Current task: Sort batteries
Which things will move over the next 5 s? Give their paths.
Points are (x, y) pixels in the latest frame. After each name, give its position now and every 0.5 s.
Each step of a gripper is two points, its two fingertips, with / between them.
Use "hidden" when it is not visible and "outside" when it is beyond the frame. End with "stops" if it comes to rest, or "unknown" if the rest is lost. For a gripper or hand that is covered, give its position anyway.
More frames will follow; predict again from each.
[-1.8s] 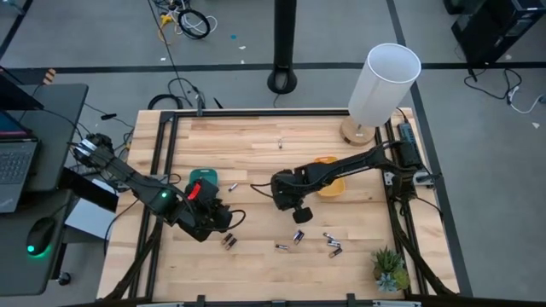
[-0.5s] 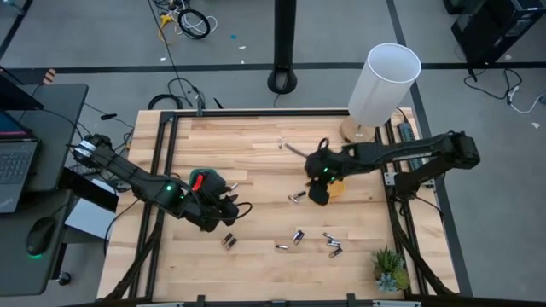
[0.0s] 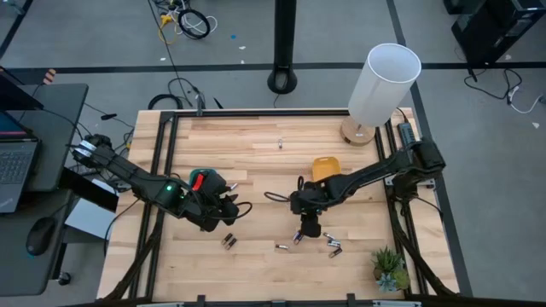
robot's right gripper: (302, 220)/(302, 212) (298, 208)/(300, 200) (293, 202)/(294, 194) (290, 205)/(292, 197) (292, 201)/(292, 200) (311, 177)/(311, 176) (318, 180)/(323, 170) (324, 234)/(325, 224) (324, 243)/(326, 232) (327, 240)/(328, 233) (325, 236)/(326, 229)

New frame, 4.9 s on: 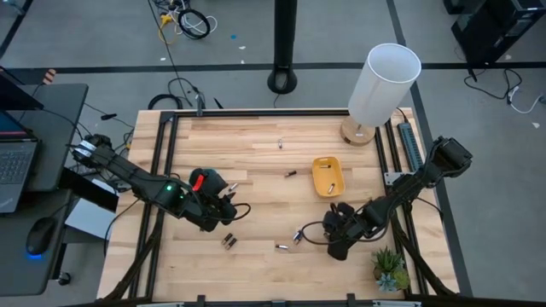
silver battery: hidden hidden hidden hidden hidden (334, 246) (334, 246) (334, 246) hidden (326, 229) (322, 225)
silver battery: hidden hidden hidden hidden hidden (334, 253) (334, 253) (334, 253) (328, 247) (321, 239) (317, 235)
black and copper battery: hidden hidden hidden (337, 256) (340, 262) (343, 267) hidden hidden hidden hidden (281, 172)
robot's left gripper: (228, 185)/(235, 193) (228, 185)/(235, 193) (228, 186)/(235, 194) (228, 187)/(235, 195) (228, 188)/(235, 197) (228, 187)/(235, 196) (228, 189)/(235, 198) (228, 189)/(235, 198) (229, 186)/(235, 195) (245, 187)/(251, 196) (265, 169)/(270, 178)
robot's right gripper: (326, 237)/(327, 231) (322, 237)/(324, 231) (324, 235)/(325, 232) (324, 230)/(324, 229) (334, 250)/(334, 244) (344, 272)/(343, 264) (343, 264)/(342, 259) (343, 262)/(342, 259) (333, 248)/(333, 246) (292, 203)/(292, 201) (280, 168)/(280, 165)

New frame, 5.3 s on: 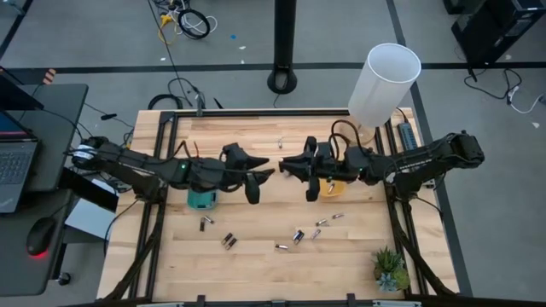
black and copper battery: (281, 167) (282, 158) (281, 154) (274, 152) hidden hidden hidden (199, 187) stops
robot's left gripper: (270, 161)/(275, 171) (281, 155)/(286, 164) (286, 150)/(289, 156) (276, 150)/(278, 152) (200, 169)/(203, 171) (198, 181)/(204, 184) (233, 204)/(237, 209) (224, 241)/(230, 246) (222, 238)/(228, 243) (224, 235)/(230, 240) (222, 235)/(225, 237)
robot's right gripper: (280, 162)/(280, 160) (281, 153)/(281, 151) (280, 155)/(281, 153) (281, 161)/(281, 153) (295, 179)/(297, 172) (287, 185)/(288, 179) (289, 186)/(291, 180) (289, 183)/(290, 177) (287, 179)/(288, 173) (287, 184)/(289, 178) (287, 187)/(288, 181)

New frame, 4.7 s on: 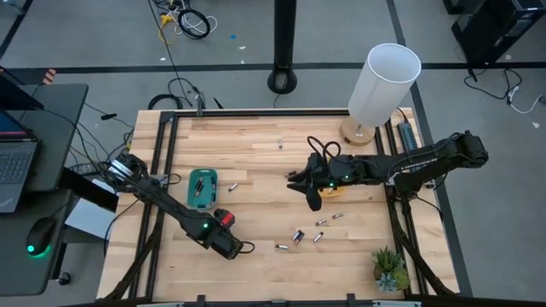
black and copper battery: hidden hidden hidden hidden (280, 183) (289, 169) stops
robot's left gripper: (222, 234)/(227, 238) (221, 235)/(223, 236) (224, 226)/(226, 228) (245, 216)/(248, 217) (280, 184)/(282, 186) (291, 170)/(292, 172) (291, 170)/(292, 172) (291, 167)/(292, 169) stops
robot's right gripper: (287, 186)/(288, 180) (287, 187)/(288, 181) (287, 185)/(287, 179) (288, 186)/(289, 181) (292, 196)/(294, 189) (286, 181)/(289, 174) (285, 178)/(287, 171) (284, 173)/(285, 169) (286, 176)/(286, 174) (285, 178)/(285, 176) (284, 180)/(284, 178)

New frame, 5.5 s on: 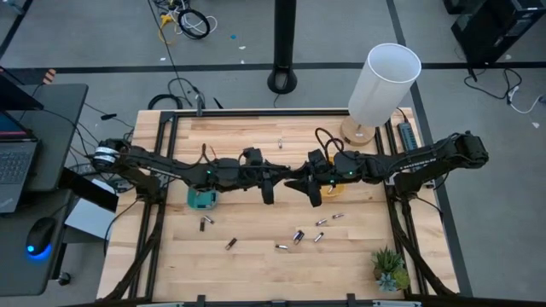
robot's left gripper: (291, 169)/(291, 171) (216, 178)/(218, 180) (200, 182)/(207, 188) (255, 183)/(260, 189) (263, 189)/(268, 195) (263, 194)/(269, 199) (263, 199)/(268, 204) (262, 201)/(267, 206) (263, 199)/(267, 205) (262, 204)/(266, 209) (261, 204)/(266, 210)
robot's right gripper: (284, 184)/(285, 176) (288, 192)/(290, 183) (287, 187)/(288, 180) (309, 218)/(308, 209) (327, 242)/(324, 233) (315, 248)/(311, 239) (319, 246)/(316, 238) (322, 241)/(320, 233) (342, 230)/(344, 224) (347, 229)/(349, 224) (349, 226)/(349, 223)

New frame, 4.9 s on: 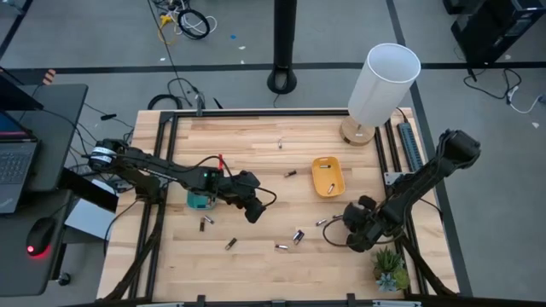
robot's left gripper: (261, 204)/(266, 210) (262, 205)/(266, 210) (263, 204)/(267, 209) (265, 205)/(270, 209) (264, 210)/(268, 215) (270, 207)/(274, 212) (270, 207)/(273, 212) (270, 207)/(274, 212) (270, 207)/(274, 211) (272, 203)/(276, 208) (257, 211)/(261, 215)
robot's right gripper: (348, 227)/(349, 223) (345, 224)/(345, 222) (334, 207)/(334, 206) (328, 179)/(330, 175) (333, 217)/(332, 211) (335, 223)/(334, 218) (339, 223)/(338, 216) (337, 222)/(336, 214) (334, 219)/(334, 217) (321, 200)/(321, 199) (321, 178)/(324, 171)

